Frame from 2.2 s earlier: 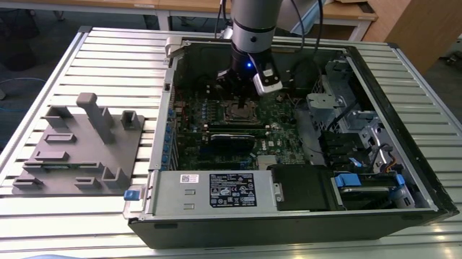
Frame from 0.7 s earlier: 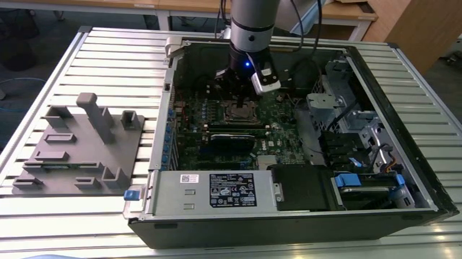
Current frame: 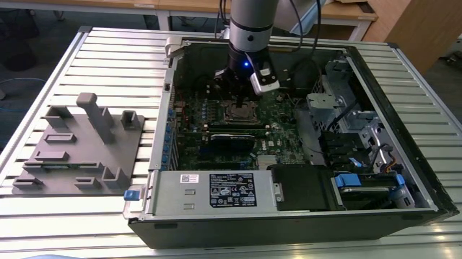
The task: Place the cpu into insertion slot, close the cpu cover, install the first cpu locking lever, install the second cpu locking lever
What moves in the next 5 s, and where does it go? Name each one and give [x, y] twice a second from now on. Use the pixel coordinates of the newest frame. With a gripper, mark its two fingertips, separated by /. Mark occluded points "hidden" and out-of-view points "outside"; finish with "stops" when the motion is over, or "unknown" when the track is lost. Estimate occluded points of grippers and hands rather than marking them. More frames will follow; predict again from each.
gripper: [240, 107]/[240, 107] [239, 107]/[239, 107] [238, 107]/[238, 107] [236, 107]/[236, 107] [235, 106]/[235, 106] [236, 105]/[236, 105] [236, 103]/[236, 103] [236, 103]/[236, 103] [236, 103]/[236, 103] [233, 103]/[233, 103] [231, 103]/[230, 103]

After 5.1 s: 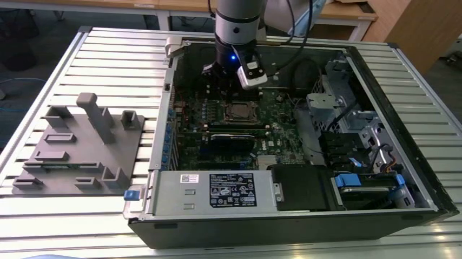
gripper: [231, 103]/[230, 103] [231, 102]/[231, 102] [231, 101]/[231, 101] [231, 99]/[231, 99] [231, 99]/[231, 99] [231, 99]/[231, 99] [228, 99]/[228, 99] [225, 99]/[225, 99] [223, 98]/[223, 98] [223, 96]/[223, 96] [222, 93]/[222, 93]

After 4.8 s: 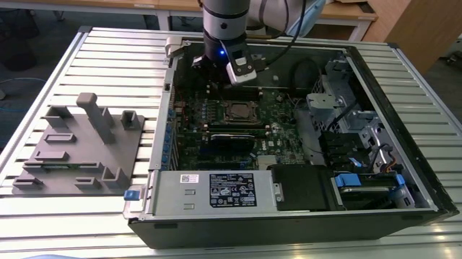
gripper: [222, 94]/[222, 94] [222, 92]/[222, 92] [220, 92]/[220, 92] [219, 91]/[219, 91] [219, 90]/[219, 90] [219, 89]/[219, 89] [217, 89]/[217, 89] [214, 89]/[214, 89] stops

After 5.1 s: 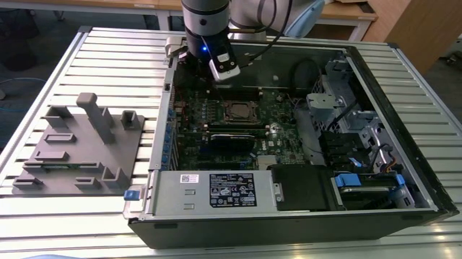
metal cpu locking lever: [218, 91] [218, 91] [218, 91] [218, 91] [218, 91] [218, 91] [218, 91] [220, 91] [221, 91] [225, 90] [228, 90]
gripper: [211, 89]/[211, 89] [211, 89]/[211, 89] [210, 88]/[210, 88] [210, 86]/[210, 86] [210, 85]/[210, 85] [210, 86]/[210, 86] [211, 86]/[211, 86] [213, 86]/[213, 86] [216, 86]/[216, 86] [219, 86]/[219, 86] [223, 86]/[223, 86]

